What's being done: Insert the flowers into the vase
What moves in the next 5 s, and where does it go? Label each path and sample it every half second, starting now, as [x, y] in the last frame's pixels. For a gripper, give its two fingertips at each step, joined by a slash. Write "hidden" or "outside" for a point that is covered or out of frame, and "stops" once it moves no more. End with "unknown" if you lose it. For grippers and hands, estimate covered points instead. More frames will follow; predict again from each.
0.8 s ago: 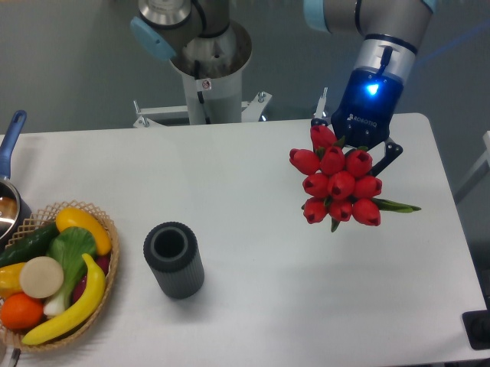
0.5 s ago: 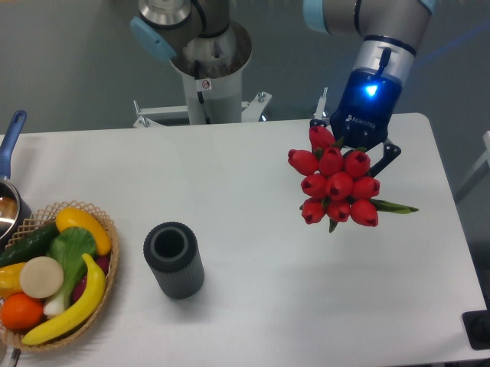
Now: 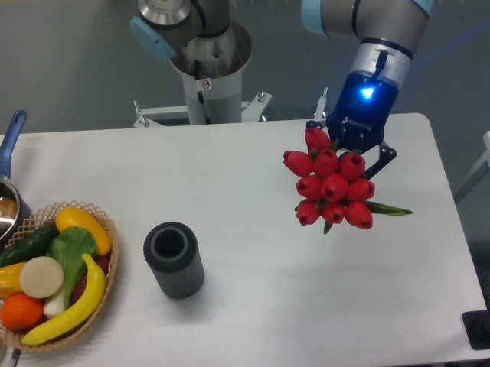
red tulip bouquet: [335, 184] [326, 191] [282, 175] [234, 160] [165, 149] [134, 158] [122, 180] [132, 200] [145, 219] [154, 228] [162, 237]
gripper: [336, 201]/[316, 193] [329, 210]/[309, 201] [298, 210]/[279, 199] [236, 197]/[219, 182] [168, 186]/[154, 169] [136, 196]/[124, 177] [123, 213]/[113, 193] [132, 224]/[122, 205] [142, 237]/[131, 219] [153, 247]/[143, 229] [165, 257]/[151, 233]

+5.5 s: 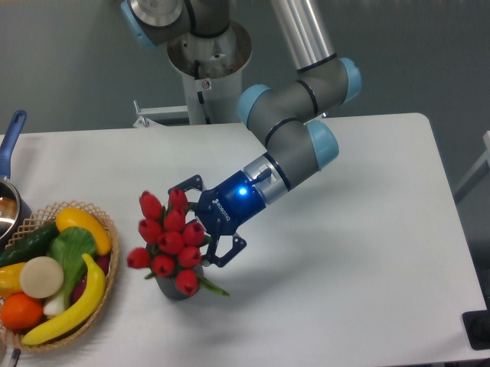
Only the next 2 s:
red tulip bouquet: [171, 245] [165, 247] [150, 239] [149, 232] [149, 232]
gripper: [184, 267]/[156, 225] [214, 265]/[181, 226] [245, 257]/[209, 223] [358, 223]/[314, 202] [439, 161]/[393, 149]

